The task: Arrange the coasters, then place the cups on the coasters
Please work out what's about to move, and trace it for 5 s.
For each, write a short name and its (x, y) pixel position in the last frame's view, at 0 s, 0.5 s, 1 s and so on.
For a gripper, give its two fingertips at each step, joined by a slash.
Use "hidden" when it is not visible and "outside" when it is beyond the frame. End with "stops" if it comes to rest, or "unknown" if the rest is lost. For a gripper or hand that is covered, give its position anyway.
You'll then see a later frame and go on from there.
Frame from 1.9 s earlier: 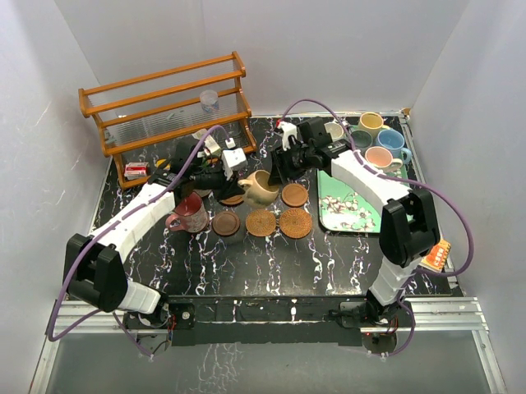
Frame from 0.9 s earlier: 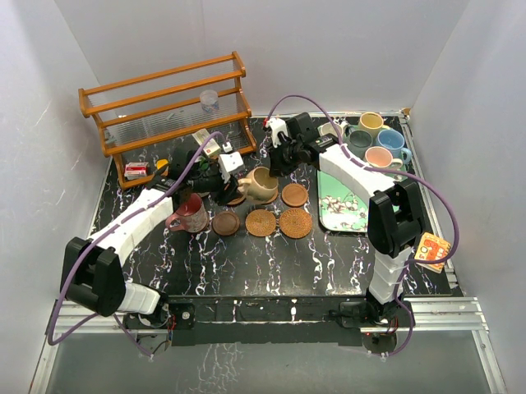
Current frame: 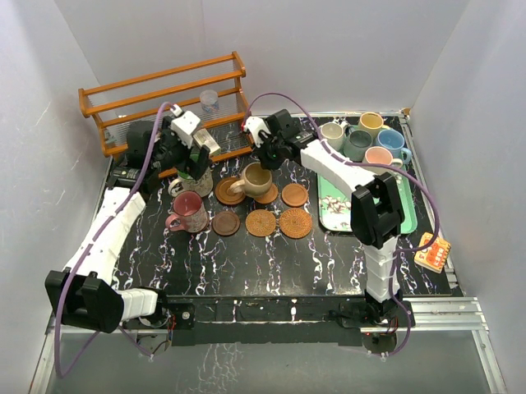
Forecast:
tan mug: (254, 181) (241, 180) (233, 181) (231, 184) stops
robot's left gripper: (188, 141)/(212, 160) (158, 134)/(188, 146) (156, 133)/(186, 144) (156, 133)/(187, 144) (156, 134)/(187, 145) (158, 136)/(187, 147) (158, 136)/(187, 147) (157, 135)/(187, 146) (165, 141)/(193, 153) (170, 145)/(197, 156) (172, 146)/(198, 158)
robot's right gripper: (263, 166)/(264, 165) (247, 165)/(249, 163) (239, 166)/(240, 164) (237, 169)/(238, 168) (236, 170)/(237, 168) (232, 168)/(234, 165) (231, 170)/(238, 158) (268, 136)/(281, 122) (357, 137)/(375, 129) (377, 147)/(394, 143) (381, 160)/(397, 157)

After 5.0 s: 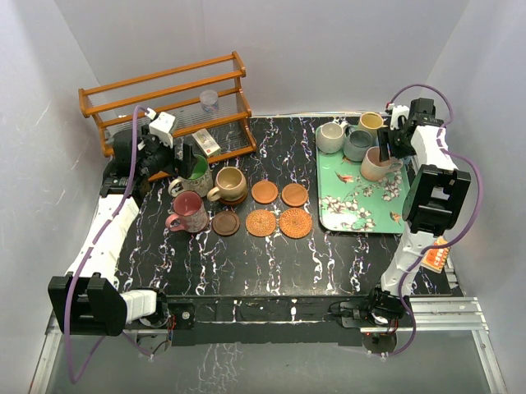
light pink mug: (378, 164) (377, 165) (372, 173) (368, 180) (367, 182) (367, 182) (363, 183) (355, 186) (345, 176) (332, 164) (315, 159)
robot's left gripper: (172, 146)/(198, 158) (172, 146)/(198, 158) (172, 147)/(199, 158) (173, 147)/(199, 159) (173, 147)/(199, 158) (173, 147)/(200, 159) (174, 148)/(200, 160) (174, 148)/(200, 160) (175, 149)/(201, 160) (220, 147)/(240, 159) (279, 142)/(296, 149)
robot's right gripper: (381, 160)/(397, 157) (377, 163)/(393, 160) (372, 174)/(387, 173) (366, 185)/(382, 185) (367, 175)/(384, 172) (369, 174)/(382, 164) (358, 174)/(364, 166) (360, 174)/(361, 172) (359, 179)/(361, 179) (344, 159)/(347, 158) (324, 155)/(327, 154)

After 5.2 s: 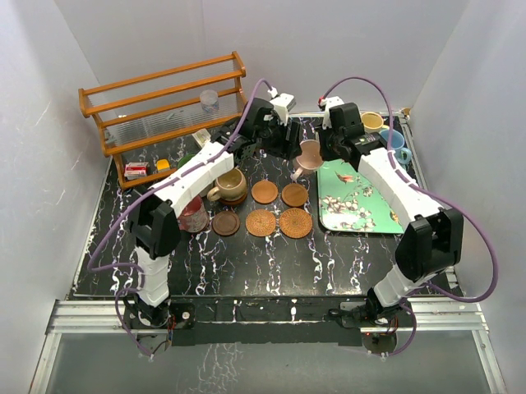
light pink mug: (309, 158) (302, 160) (298, 166) (290, 173) (269, 189) (239, 218) (230, 220) (225, 218) stops
robot's left gripper: (285, 146)/(301, 152) (292, 151)/(297, 153) (290, 158)/(291, 158) (282, 164)/(283, 165) (265, 172)/(267, 173) (231, 205)/(232, 206) (219, 209)/(221, 210) (218, 207)/(219, 208) stops
robot's right gripper: (322, 152)/(325, 151) (315, 154)/(318, 153) (309, 157)/(312, 156) (303, 157)/(317, 151) (333, 169)/(353, 161) (347, 182)/(371, 175) (356, 181)/(382, 176) (353, 183)/(380, 177) stops

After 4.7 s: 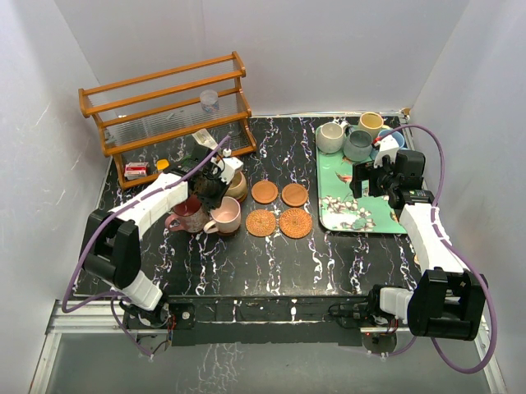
dark grey mug: (358, 144) (358, 144) (358, 144) (358, 144) (358, 144) (358, 144) (358, 144) (358, 144) (358, 144) (359, 146) (361, 158)
robot's left gripper: (218, 204)/(219, 205) (218, 204)/(219, 206) (218, 204)/(219, 205) (216, 201)/(221, 205) (212, 176)/(225, 186) (203, 162)/(224, 179) (205, 165)/(225, 181) (207, 165)/(228, 182) stops
robot's right gripper: (352, 184)/(380, 178) (351, 185)/(380, 179) (351, 185)/(380, 179) (351, 185)/(380, 179) (353, 174)/(382, 168) (364, 139)/(394, 137) (366, 140)/(386, 140) (367, 139)/(380, 139) (365, 144)/(374, 144) (372, 144)/(376, 144) (377, 156)/(380, 156)

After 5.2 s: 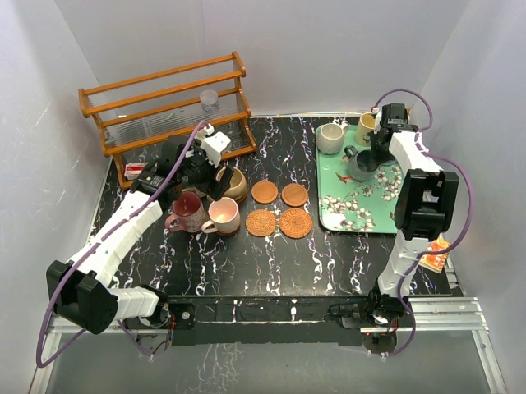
dark grey mug: (362, 165) (358, 173) (324, 172) (295, 175) (274, 176) (271, 180) (268, 183) (265, 184) stops
robot's left gripper: (209, 168)/(230, 185) (209, 169)/(230, 186) (204, 168)/(226, 183) (188, 161)/(213, 172) (182, 163)/(208, 172) stops
robot's right gripper: (378, 163)/(381, 162) (375, 167)/(378, 166) (337, 160)/(339, 158) (295, 154)/(296, 151) (275, 162)/(276, 159) (270, 165)/(270, 162) (266, 166)/(266, 163) (262, 171)/(262, 168) stops

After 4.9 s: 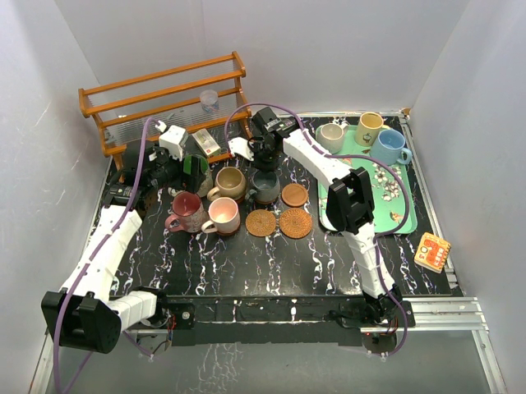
off-white mug: (330, 137) (330, 137) (330, 137) hidden (330, 137) (330, 137) (330, 137) (331, 139) (332, 143) (333, 147) (343, 177)
robot's right gripper: (264, 173)/(264, 170) (263, 174)/(263, 170) (261, 173)/(262, 164) (273, 139)/(277, 126) (341, 128)/(352, 120) (342, 126)/(355, 123) (341, 127)/(353, 127) (342, 133)/(348, 132) (342, 133)/(346, 133) (346, 140)/(349, 139) (352, 167)/(354, 165)

